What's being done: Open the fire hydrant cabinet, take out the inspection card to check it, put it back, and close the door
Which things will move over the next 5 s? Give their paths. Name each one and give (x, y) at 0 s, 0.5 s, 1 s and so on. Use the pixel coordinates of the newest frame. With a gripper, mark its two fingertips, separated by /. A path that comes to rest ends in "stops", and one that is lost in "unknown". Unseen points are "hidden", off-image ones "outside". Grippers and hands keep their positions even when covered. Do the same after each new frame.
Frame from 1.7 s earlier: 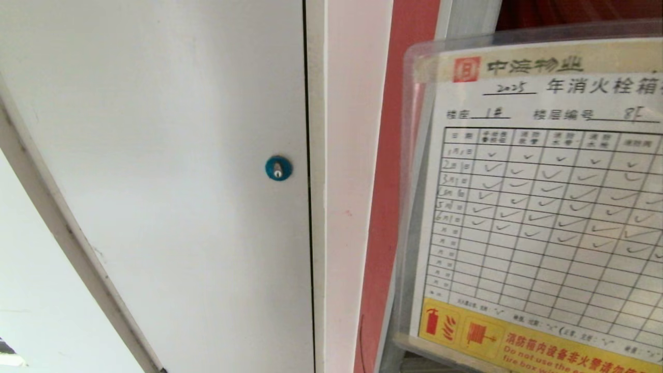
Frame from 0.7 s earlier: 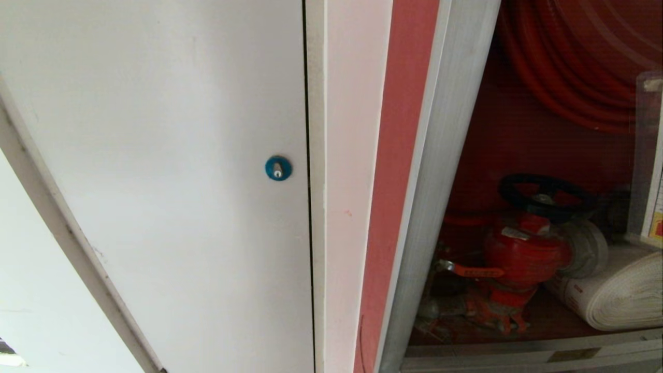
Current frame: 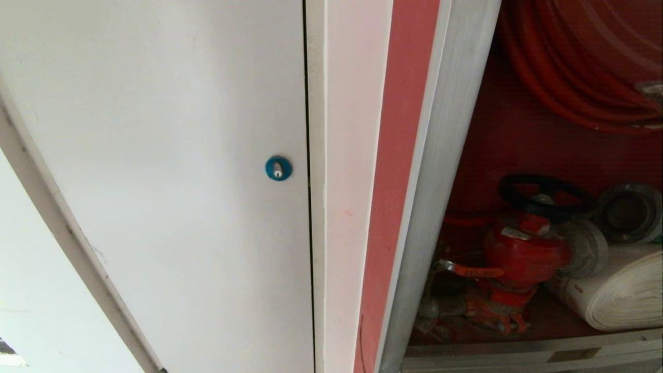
laminated inspection card: hidden (611, 174) (594, 175) (569, 176) (556, 173) (550, 183) (546, 195) (547, 204) (553, 207) (555, 213) (555, 215)
robot's right gripper: outside (638, 126)/(640, 123) (547, 149)/(548, 147) (524, 157)/(524, 155) (500, 154)/(500, 152) (490, 160)/(490, 158) (487, 175)/(487, 173) (496, 181)/(497, 179) (498, 194)/(501, 165) (505, 218)/(510, 157) (523, 233)/(527, 157)

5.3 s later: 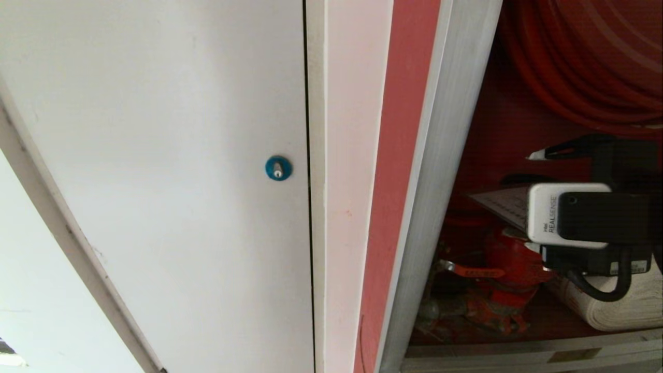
laminated inspection card: (555, 216) (557, 217) (559, 217) (564, 213) (565, 206) (562, 202) (556, 200) stops
robot's right gripper: (535, 239)/(539, 157) (553, 247)/(558, 158) (546, 240)/(552, 151) (513, 212)/(521, 132) (494, 207)/(501, 135) (483, 209)/(489, 141) (485, 222)/(487, 154) (496, 233)/(498, 162) (529, 251)/(530, 171) (600, 286)/(606, 189) outside

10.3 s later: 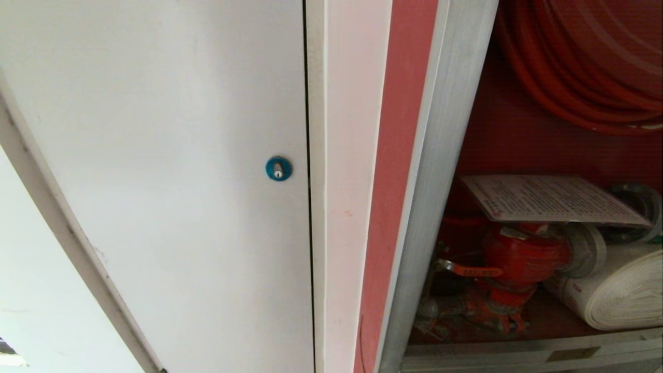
laminated inspection card: (554, 200) (554, 200) (554, 200) (554, 200) (554, 200) (554, 200) (552, 198) (529, 184) (490, 160) (464, 145) (447, 133)
metal-framed glass cabinet door: hidden hidden hidden hidden hidden hidden hidden hidden (655, 269) (644, 233) (636, 192)

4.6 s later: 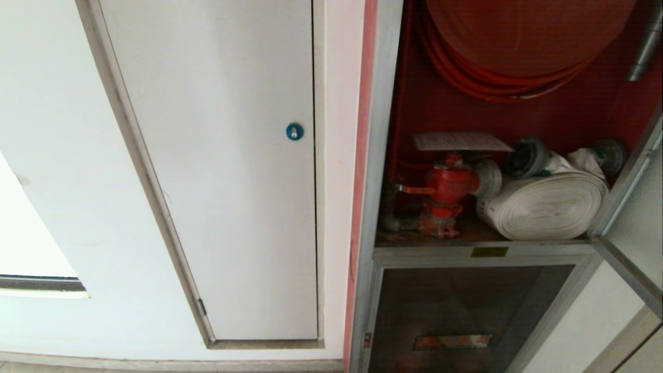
laminated inspection card: (459, 142) (444, 130) (435, 124) stops
metal-framed glass cabinet door: (642, 226) (635, 184) (627, 160) (625, 150) stops

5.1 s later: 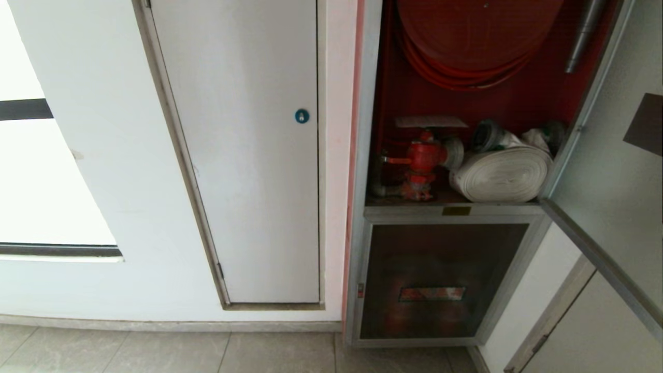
metal-framed glass cabinet door: (625, 150) (625, 150) (625, 150) (625, 150) (624, 152) (623, 161) (616, 161) (601, 149) (570, 133) (528, 112) (506, 104)
robot's right gripper: outside outside outside outside outside outside outside outside (589, 119)/(589, 120) (488, 108)/(489, 108) (453, 119)/(453, 119)

